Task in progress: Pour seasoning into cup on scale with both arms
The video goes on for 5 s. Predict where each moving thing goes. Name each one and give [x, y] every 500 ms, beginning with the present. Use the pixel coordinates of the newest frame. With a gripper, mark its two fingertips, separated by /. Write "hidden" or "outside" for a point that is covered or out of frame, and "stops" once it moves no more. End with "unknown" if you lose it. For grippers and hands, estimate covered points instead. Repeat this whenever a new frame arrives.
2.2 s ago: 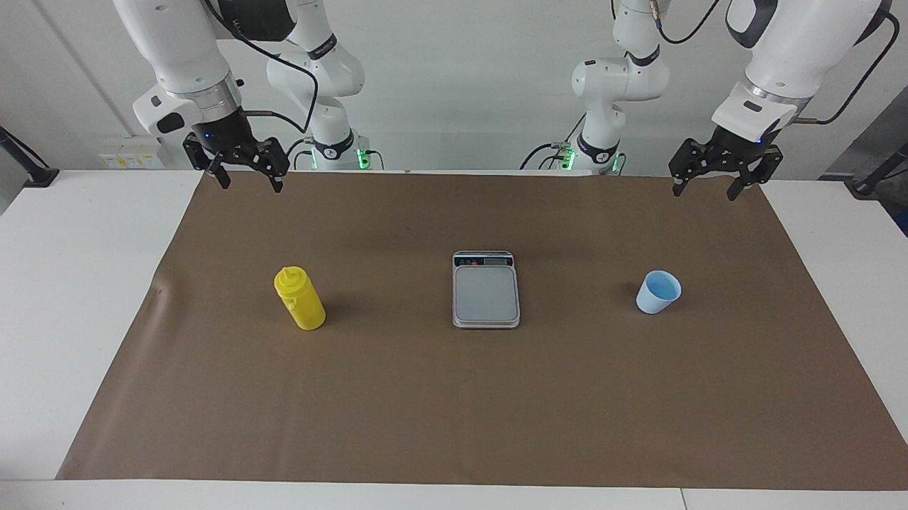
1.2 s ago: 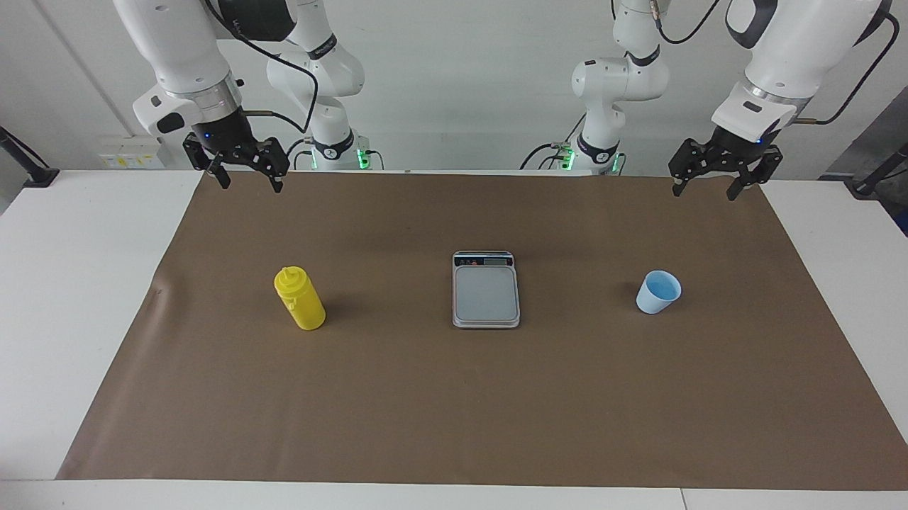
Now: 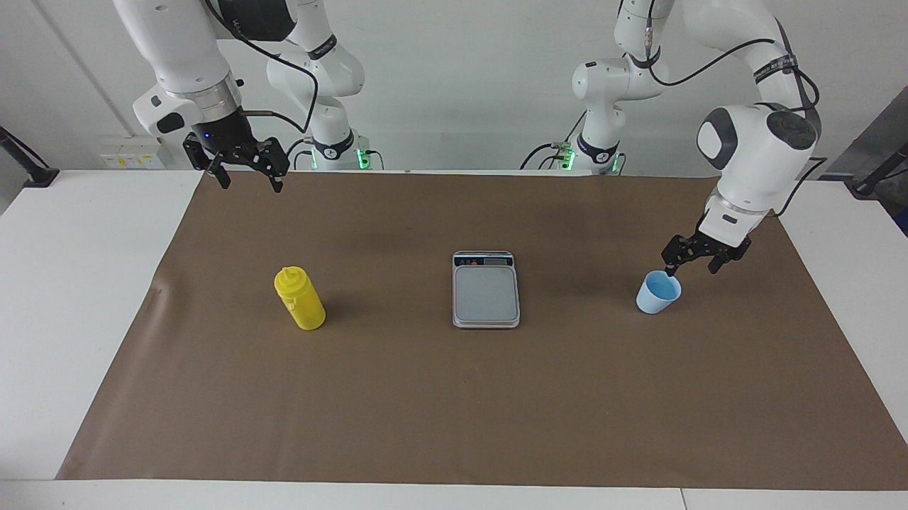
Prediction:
light blue cup: [658, 292] [658, 292] [658, 292] [660, 292] [666, 290] [642, 277] [580, 266] [542, 267] [499, 274] [490, 280] [488, 284]
robot's left gripper: [674, 273]/[714, 269] [664, 284]/[702, 280] [660, 297]/[696, 293] [669, 300]/[680, 299] [686, 294]/[688, 294] [657, 280]/[659, 280] [579, 266]/[581, 266] [524, 271]/[526, 270] [506, 279]/[507, 278] [502, 283]/[503, 283] [499, 286]/[502, 286]

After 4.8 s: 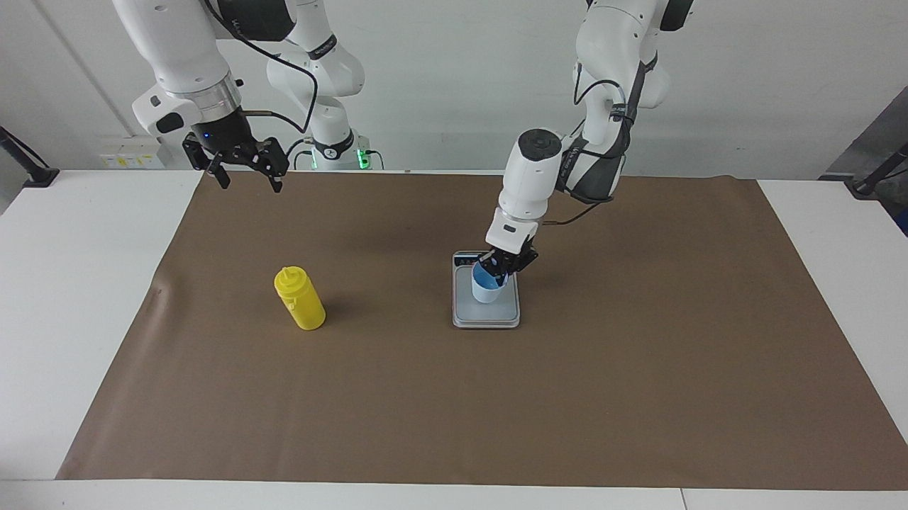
robot's left gripper: [500, 285]/[502, 285] [492, 288]/[512, 283] [542, 283]/[578, 273] [599, 269]/[640, 262] [640, 255]/[684, 254] [663, 242]/[709, 241] [681, 216]/[729, 216] [693, 188]/[744, 188] stops
robot's right gripper: [228, 185]/[276, 189] [229, 185]/[278, 189] [232, 186]/[281, 188] [230, 202]/[279, 190] [225, 230]/[267, 206] [234, 259]/[268, 228] [249, 288]/[277, 254] [274, 304]/[297, 269] [294, 314]/[315, 278] [299, 316]/[319, 282] [310, 315]/[323, 293]

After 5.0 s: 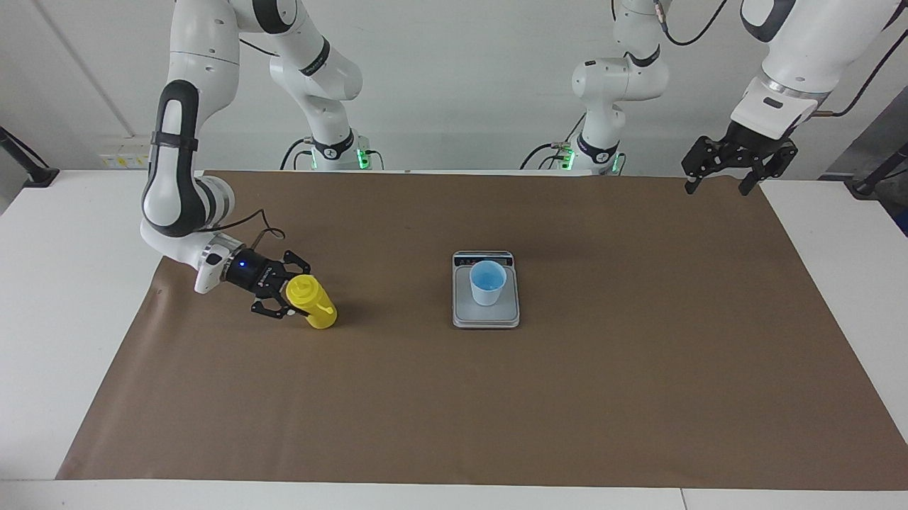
yellow squeeze bottle: [311, 300] [309, 303] [319, 291] [356, 307] [383, 305] [398, 300] [407, 294] [416, 289] [424, 284] [435, 275] [438, 275]
robot's right gripper: [310, 316]/[323, 292] [308, 317]/[320, 297] [337, 307]/[351, 287] [362, 325]/[379, 309] [381, 320]/[397, 306] [406, 310]/[418, 299] [411, 305]/[418, 296] [425, 299]/[425, 291] [436, 292]/[431, 286] [449, 284]/[440, 279] [453, 285]/[443, 280]

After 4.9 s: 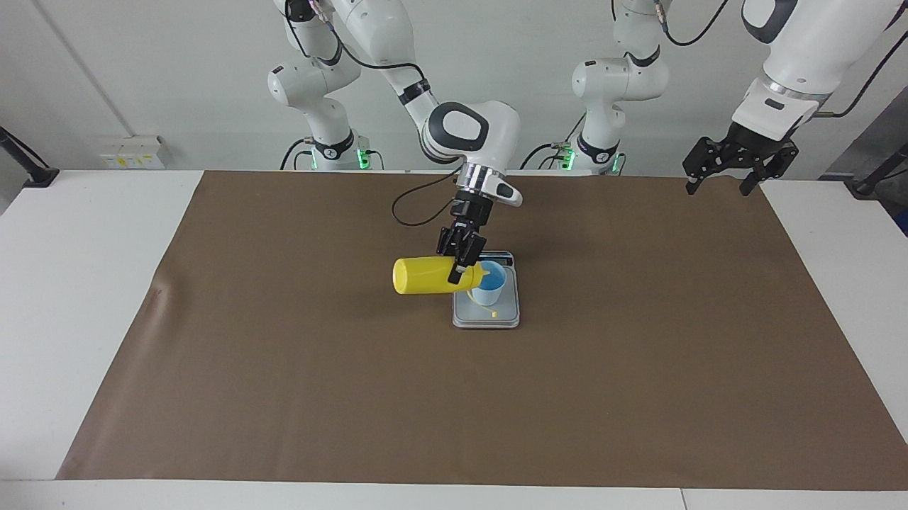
yellow squeeze bottle: [438, 275] [435, 276] [431, 276] [424, 269] [419, 262] [360, 259] [314, 273] [302, 279] [301, 283] [302, 294] [302, 295]
robot's right gripper: [453, 285]/[443, 280] [450, 287]/[440, 282] [448, 286]/[440, 281] [432, 281]/[430, 275] [411, 268]/[418, 260] [361, 274]/[376, 259] [314, 286]/[331, 268] [296, 292]/[312, 274] [300, 293]/[315, 276] [300, 305]/[316, 287] [284, 309]/[313, 277]

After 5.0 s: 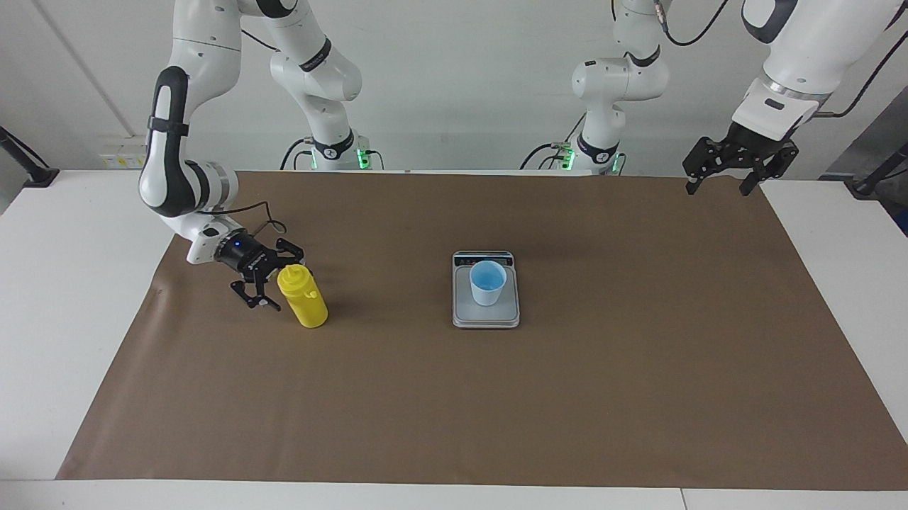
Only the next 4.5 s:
robot's right gripper: [283, 309]/[313, 278] [276, 303]/[302, 273] [238, 296]/[266, 268] [225, 283]/[258, 252] [218, 266]/[259, 239] [207, 246]/[258, 229] [240, 210]/[292, 204] [255, 203]/[305, 199] [255, 198]/[303, 198] [242, 191]/[291, 192]

